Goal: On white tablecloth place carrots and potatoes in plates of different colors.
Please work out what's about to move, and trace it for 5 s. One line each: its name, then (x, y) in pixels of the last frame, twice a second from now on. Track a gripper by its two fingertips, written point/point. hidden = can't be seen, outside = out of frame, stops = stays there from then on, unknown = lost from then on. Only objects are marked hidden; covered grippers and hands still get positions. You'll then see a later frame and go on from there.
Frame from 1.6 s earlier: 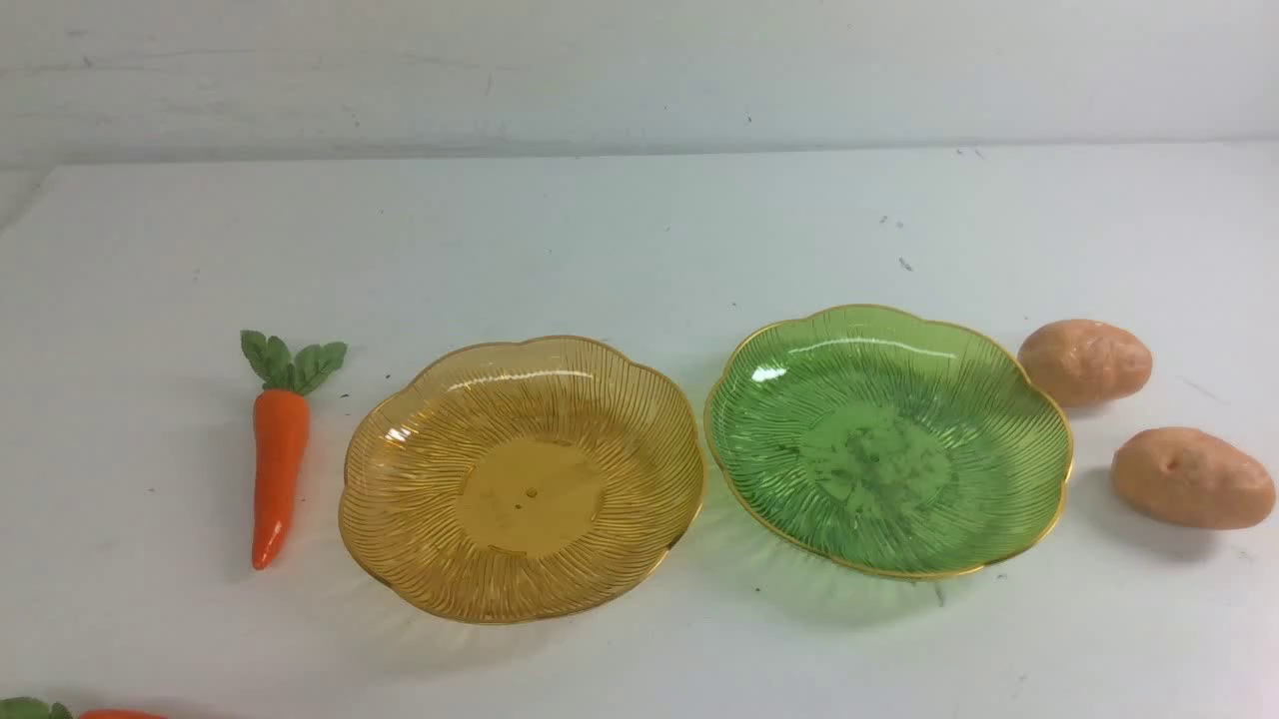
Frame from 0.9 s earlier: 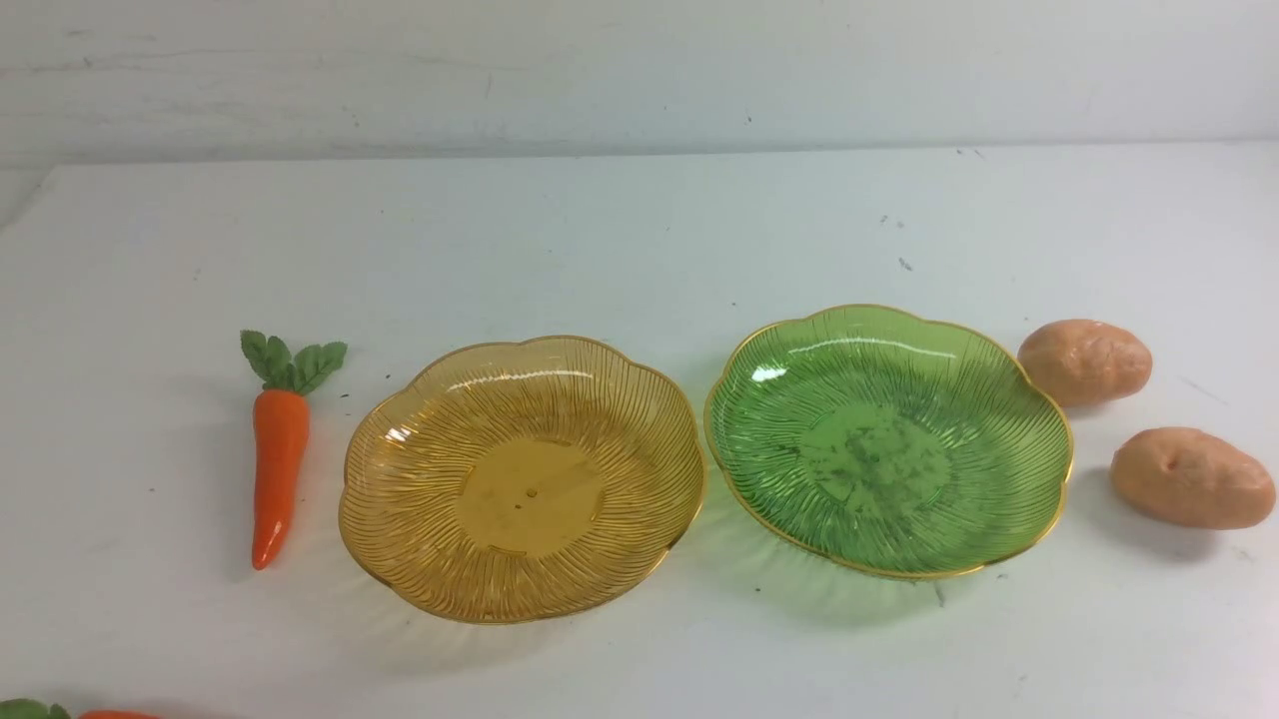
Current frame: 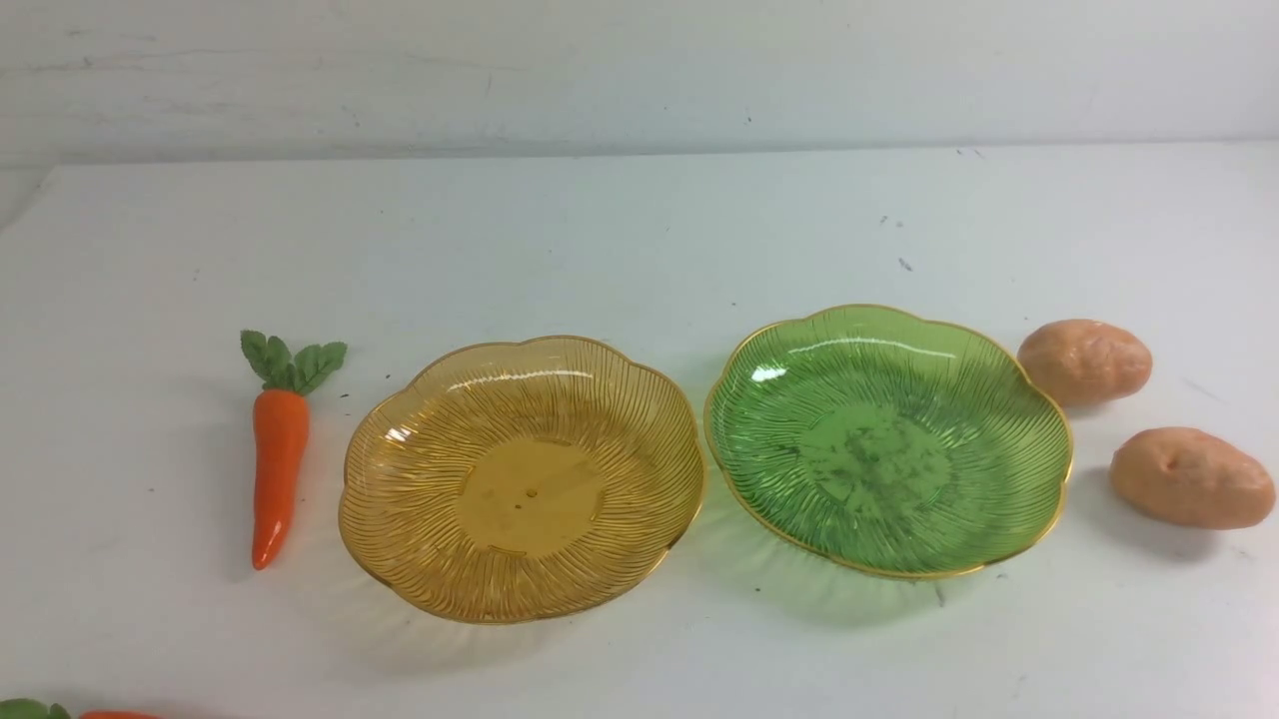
orange carrot with green leaves: (90, 717) (90, 717) (90, 717) (90, 717) (90, 717) (119, 655) (156, 578) (250, 515) (431, 475) (471, 467) (472, 467)
orange carrot with green leaves: (282, 443) (282, 443) (282, 443) (282, 443) (282, 443) (282, 443) (282, 443) (282, 443) (282, 443) (282, 443) (309, 412)
robot's left gripper: outside (107, 647)/(107, 647) (42, 655)/(42, 655) outside outside/(161, 698) outside/(198, 713) outside (357, 417)/(397, 408) (421, 425)/(479, 422) (317, 329)/(349, 332) (268, 409)/(295, 406)

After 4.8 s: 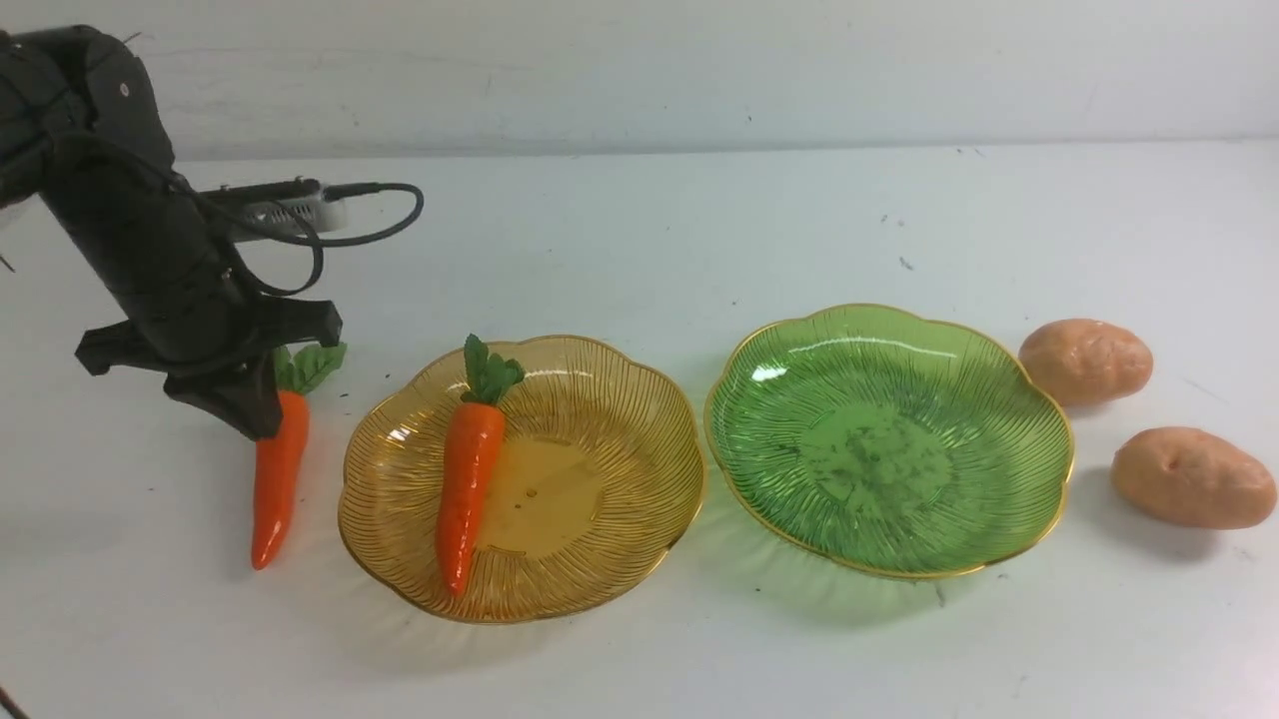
orange carrot with green leaves: (282, 443) (351, 366) (420, 288) (547, 330) (564, 435) (566, 455) stops
brown potato: (1193, 477) (1193, 477) (1193, 477) (1193, 477) (1193, 477) (1193, 477) (1193, 477) (1124, 435) (1038, 383) (986, 369) (958, 382)
robot's left gripper: (280, 420)/(282, 420) (261, 472)/(331, 468) (262, 280)/(292, 278) (546, 392)/(592, 395) (498, 342)/(556, 353) (373, 383)/(373, 383) (366, 433)/(367, 433) (405, 437)/(405, 437) (406, 437)/(406, 437) (412, 424)/(413, 424) (412, 423)/(413, 423)
robot's right gripper: outside outside outside outside outside (1252, 467)/(1253, 467) (1183, 499)/(1277, 457) (1165, 537)/(1233, 481) (1138, 415)/(1213, 377) (910, 472)/(986, 453) (1034, 325)/(1088, 309)

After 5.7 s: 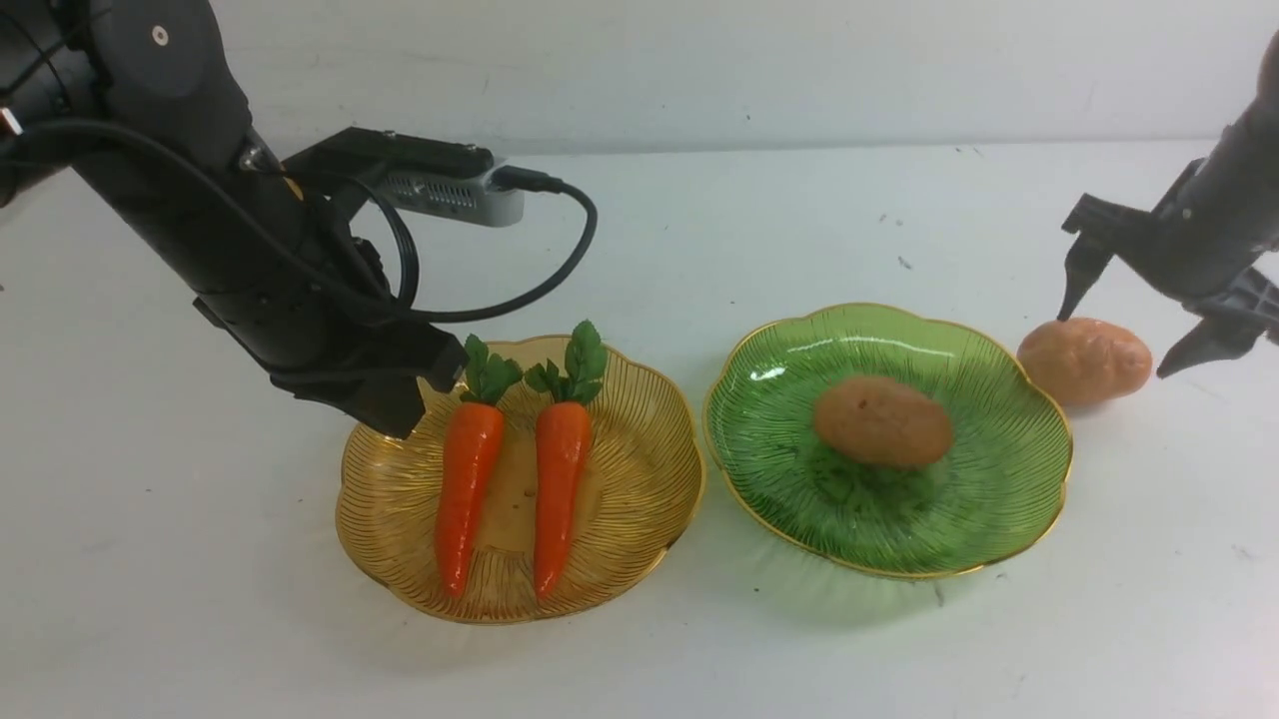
brown potato: (881, 421) (863, 491) (867, 483) (879, 445) (872, 428) stops
brown potato: (1085, 362) (1085, 344) (1072, 302) (954, 277) (952, 385) stops
robot's left gripper: (413, 423)/(413, 423) (408, 422)/(408, 422) (401, 410)/(401, 410) (400, 407)/(401, 407) (402, 404)/(403, 404) (402, 404)/(403, 404) (402, 404)/(402, 404) (402, 403)/(403, 403) (394, 401)/(394, 401) (380, 405)/(381, 405) (186, 394)/(187, 394)
robot's right gripper: (1059, 329)/(1145, 373) (1034, 331)/(1101, 398) (1041, 221)/(1113, 255) (866, 328)/(938, 322) (887, 324)/(981, 298) (1223, 171)/(1230, 169) outside outside outside outside outside

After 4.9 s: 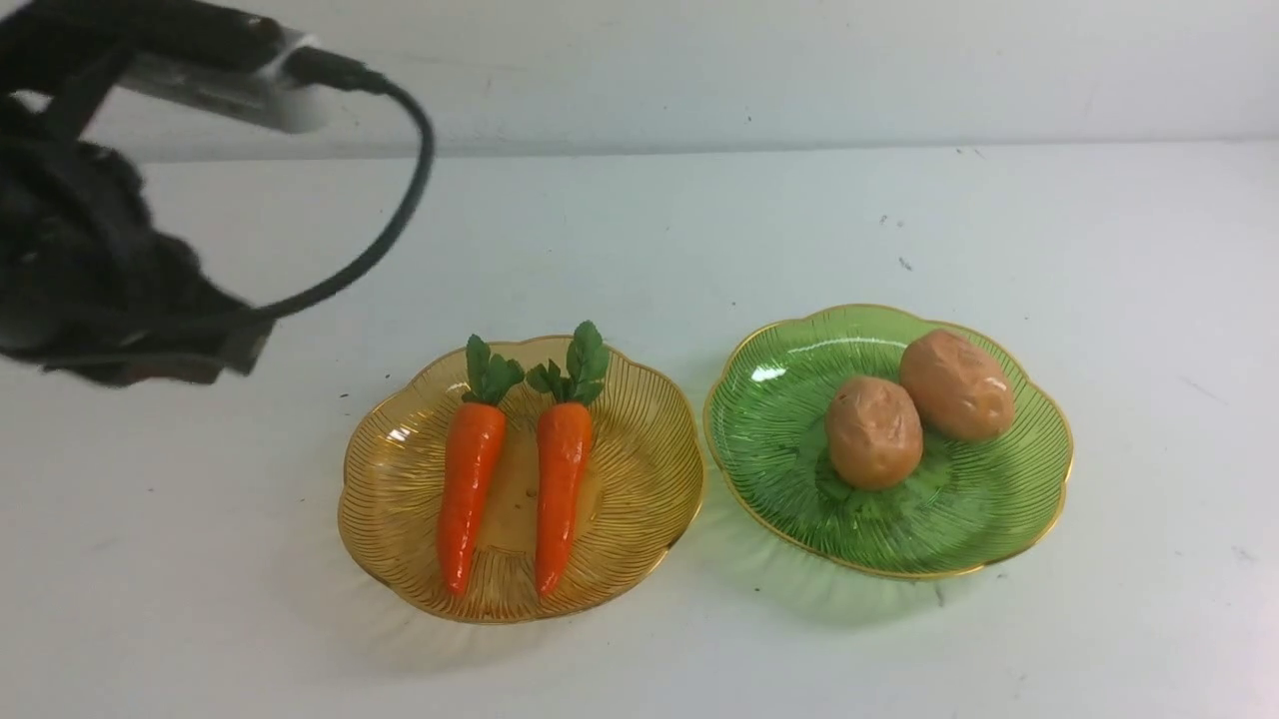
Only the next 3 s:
robot's left gripper: (260, 348)/(260, 349) (81, 576)/(82, 576) (51, 627)/(52, 627) outside outside stops

